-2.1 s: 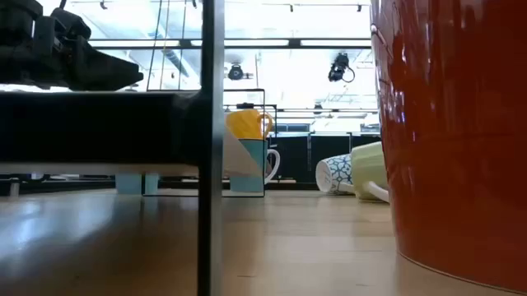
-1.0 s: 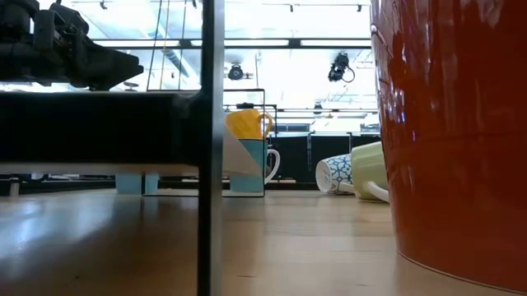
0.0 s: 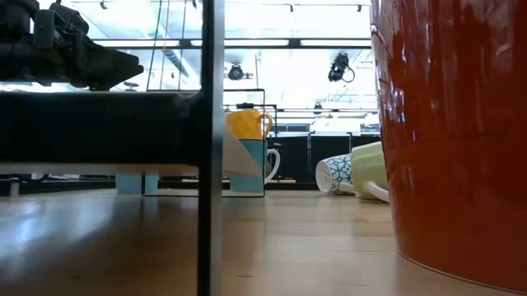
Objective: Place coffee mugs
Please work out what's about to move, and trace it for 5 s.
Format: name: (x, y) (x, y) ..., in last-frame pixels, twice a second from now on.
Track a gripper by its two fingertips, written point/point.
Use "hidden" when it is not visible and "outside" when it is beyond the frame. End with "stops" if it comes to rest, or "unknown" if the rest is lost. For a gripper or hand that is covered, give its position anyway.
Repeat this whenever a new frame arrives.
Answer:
right gripper: outside outside outside outside outside outside outside (362, 166)/(356, 157) (354, 172)/(350, 164) (348, 175)/(346, 168) (343, 165)/(344, 162)

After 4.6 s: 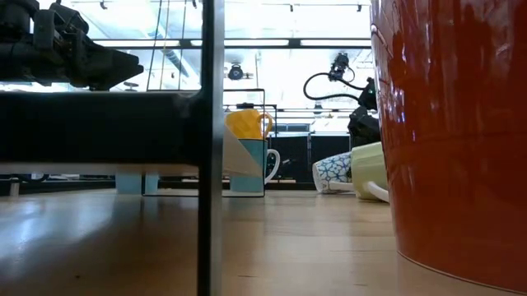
blue and white patterned mug: (338, 172) (338, 166) (337, 160) (348, 138) (344, 82) (326, 42) (294, 40) (272, 71) (290, 106) (321, 133) (325, 154)
left gripper: (142, 70)/(138, 59) (142, 70)/(138, 59) (142, 70)/(138, 59) (142, 70)/(138, 59) (142, 70)/(138, 59) (141, 58)/(135, 46) (135, 35)/(126, 21) (133, 28)/(122, 13) (143, 43)/(134, 29) stops
right gripper: (347, 175)/(346, 169) (342, 162)/(343, 160) (337, 149)/(340, 151) (343, 126)/(347, 129) (336, 67)/(342, 71) (320, 20)/(327, 25) (291, 13)/(298, 18) (272, 50)/(277, 53) (297, 92)/(296, 88) (330, 126)/(324, 118) (335, 148)/(328, 139)

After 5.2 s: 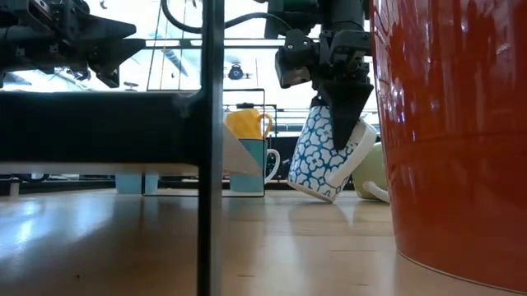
blue and white patterned mug: (327, 155) (324, 155) (322, 160) (322, 160) (322, 160) (322, 160) (322, 160) (322, 160) (322, 160) (317, 158) (312, 156)
left gripper: (145, 43)/(136, 29) (145, 43)/(136, 29) (145, 43)/(136, 29) (144, 38)/(135, 23) (155, 23)/(145, 12) (170, 7)/(161, 0) outside (318, 60)/(325, 51) (319, 113)/(328, 108) (318, 126)/(325, 119) (317, 138)/(323, 130)
right gripper: (339, 150)/(330, 141) (337, 150)/(328, 141) (331, 149)/(320, 144) (322, 96)/(312, 81) (336, 57)/(324, 43) (364, 45)/(350, 44) outside outside outside outside outside

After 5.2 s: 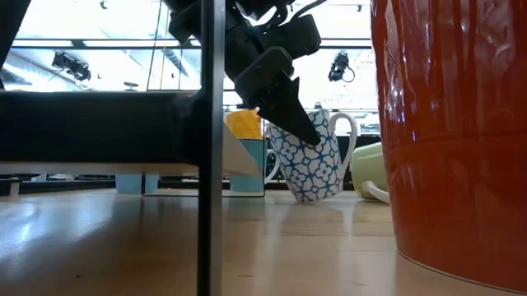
blue and white patterned mug: (310, 155) (284, 113) (241, 93) (171, 109) hidden hidden hidden hidden hidden hidden hidden
left gripper: (317, 143)/(322, 134) (286, 98)/(286, 90) (237, 78)/(238, 72) (162, 95)/(170, 90) (157, 118)/(166, 112) (159, 120)/(166, 114) (158, 121)/(168, 114) (156, 123)/(169, 114) (178, 90)/(187, 83) (205, 54)/(209, 50) (216, 41)/(219, 39)

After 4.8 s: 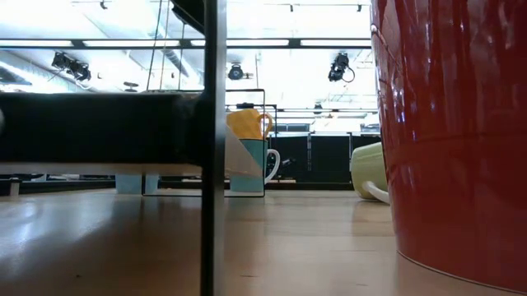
white mug with yellow dots: hidden hidden hidden hidden hidden hidden hidden (365, 53) (314, 67) (260, 96) (255, 118)
left gripper: (217, 42)/(219, 40) (216, 39)/(219, 38) (216, 37)/(219, 36) (217, 36)/(219, 35) (217, 36)/(219, 35) (217, 36)/(219, 35) (214, 27)/(218, 25) (212, 16)/(216, 14) (166, 15)/(170, 12) (122, 26)/(125, 21) (122, 37)/(125, 32)
right gripper: outside outside outside outside outside outside outside (378, 27)/(375, 30) (321, 44)/(322, 46) (260, 78)/(265, 78) (253, 103)/(258, 102)

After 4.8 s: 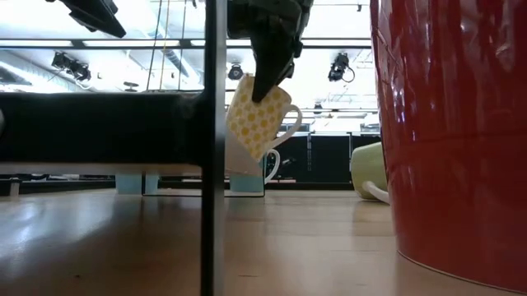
white mug with yellow dots: (257, 118) (253, 120) (249, 122) (245, 123) (241, 125) (236, 126) stops
left gripper: (122, 37)/(125, 32) (123, 36)/(126, 31) (123, 36)/(127, 31) (124, 35)/(127, 30) (124, 35)/(127, 30) (124, 35)/(127, 30) (124, 35)/(127, 30) (123, 35)/(126, 30) (122, 32)/(126, 27) (119, 23)/(124, 18) (81, 7)/(86, 5)
right gripper: (255, 102)/(260, 101) (249, 104)/(255, 103) (244, 106)/(250, 105) (238, 106)/(246, 106) (234, 104)/(243, 105) (229, 102)/(240, 105) (233, 77)/(238, 74) (241, 49)/(236, 37) outside (377, 59)/(365, 40) (381, 58)/(367, 40)

